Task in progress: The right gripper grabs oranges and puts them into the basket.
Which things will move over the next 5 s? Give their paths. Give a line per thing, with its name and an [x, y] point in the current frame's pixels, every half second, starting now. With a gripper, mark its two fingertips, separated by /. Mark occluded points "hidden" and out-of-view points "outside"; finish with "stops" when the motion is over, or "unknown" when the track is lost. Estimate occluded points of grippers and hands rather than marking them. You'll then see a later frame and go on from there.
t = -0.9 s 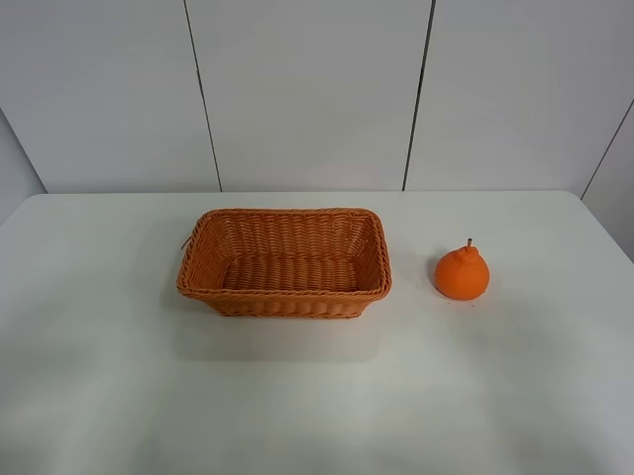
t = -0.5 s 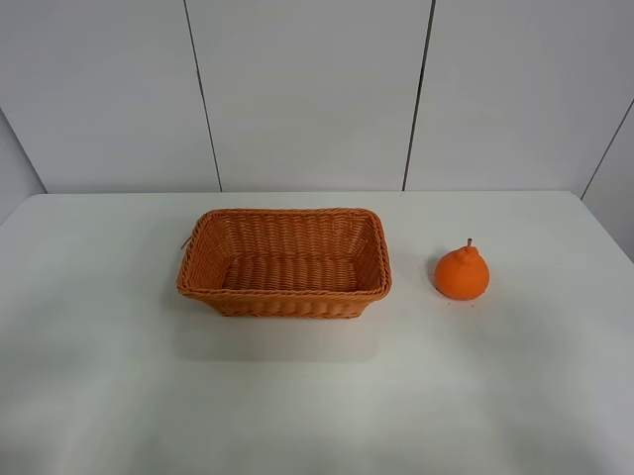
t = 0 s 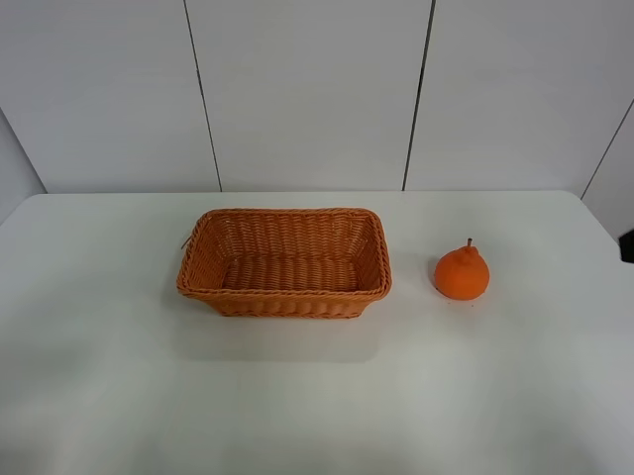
orange with stem: [462, 273] [462, 273] [462, 273] [462, 255] [463, 214] [464, 172] [384, 189] [293, 246] [292, 261] [285, 265] [285, 265]
black right gripper: outside outside [448, 239]/[510, 233] [441, 245]/[492, 237] [449, 209]/[484, 201] [457, 173]/[475, 164] [380, 191]/[390, 182] [287, 247]/[299, 236] [268, 236]/[324, 212] [298, 159]/[360, 145] [403, 140]/[462, 133]

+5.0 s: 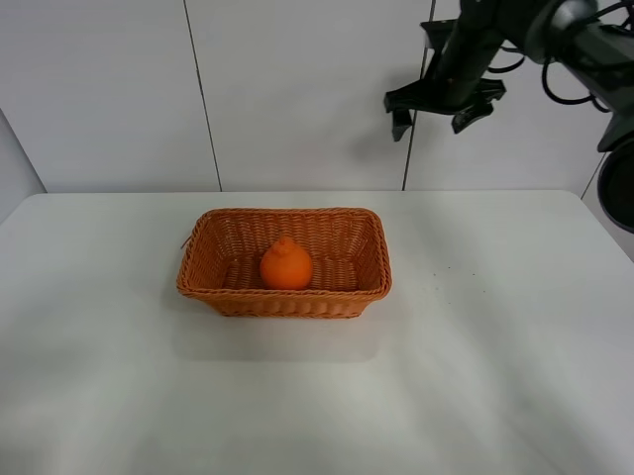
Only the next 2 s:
black right gripper: [397, 141]/[457, 133] [464, 135]/[526, 133] [493, 134]/[565, 134] outside outside

